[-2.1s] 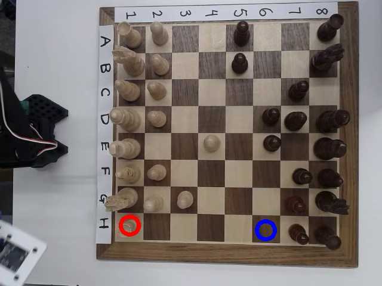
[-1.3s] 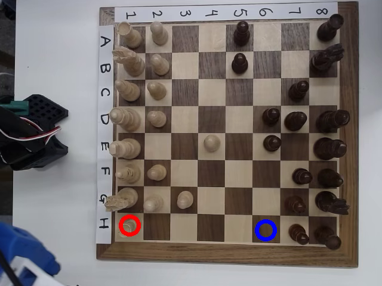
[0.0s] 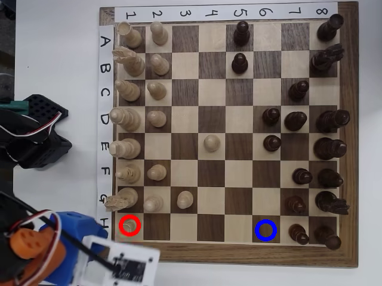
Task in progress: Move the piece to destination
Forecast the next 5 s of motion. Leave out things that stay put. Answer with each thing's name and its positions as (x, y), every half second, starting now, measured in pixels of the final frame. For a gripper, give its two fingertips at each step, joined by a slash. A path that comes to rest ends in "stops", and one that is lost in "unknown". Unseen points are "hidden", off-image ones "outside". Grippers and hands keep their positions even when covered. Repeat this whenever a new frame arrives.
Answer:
gripper: (107, 236)/(106, 236) (112, 219)/(112, 226) (118, 221)/(118, 235) (121, 222)/(120, 241) (126, 222)/(125, 245) (125, 219)/(125, 241) (127, 219)/(127, 240) (127, 217)/(127, 238) (127, 217)/(127, 236) (127, 217)/(127, 231) (129, 219)/(129, 225)

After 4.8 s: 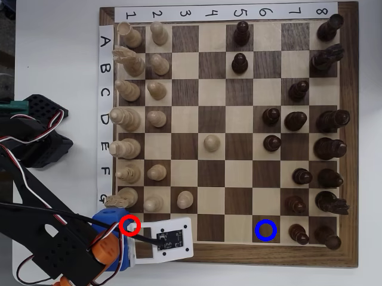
light wooden rook: (127, 229) (127, 229) (128, 230) (130, 232) (131, 238) (147, 248) hidden hidden (264, 239) (263, 234) (264, 230)
gripper: (129, 218)/(129, 228) (129, 219)/(129, 225) (131, 221)/(131, 228) (132, 228)/(132, 235) (134, 239)/(133, 246) (155, 243)/(154, 251) (188, 263)/(186, 271) (229, 261)/(228, 269) (259, 239)/(258, 247) (263, 223)/(262, 230) (259, 219)/(258, 226)

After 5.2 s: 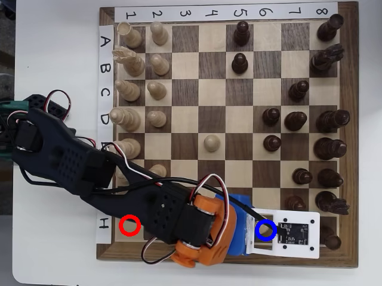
gripper: (260, 219)/(259, 226) (262, 218)/(261, 225) (262, 228)/(260, 235) (262, 229)/(261, 235) (262, 229)/(261, 235) (262, 226)/(261, 233) (264, 224)/(263, 230) (259, 221)/(258, 228) (257, 220)/(255, 227) (266, 225)/(265, 231) (260, 221)/(258, 228)

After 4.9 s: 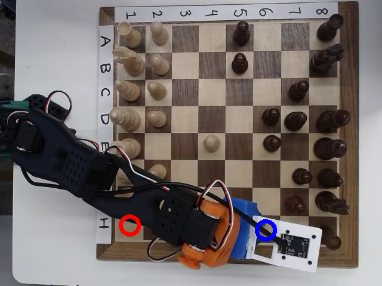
gripper: (263, 223)/(261, 229) (253, 219)/(251, 225) (250, 218)/(248, 224) (248, 217)/(246, 224) (255, 220)/(253, 231) (257, 221)/(254, 234) (257, 221)/(255, 231) (264, 225)/(262, 235) (267, 226)/(265, 237) (265, 223)/(260, 246) (253, 226)/(251, 240)

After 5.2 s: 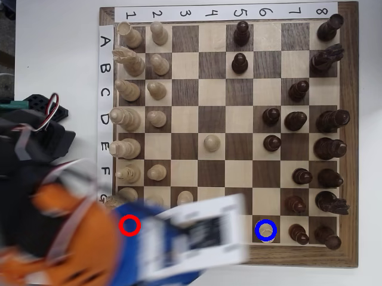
gripper: (213, 252)/(213, 258) outside (9, 258)/(9, 258) (30, 233)/(30, 233) (33, 231)/(33, 231) stops

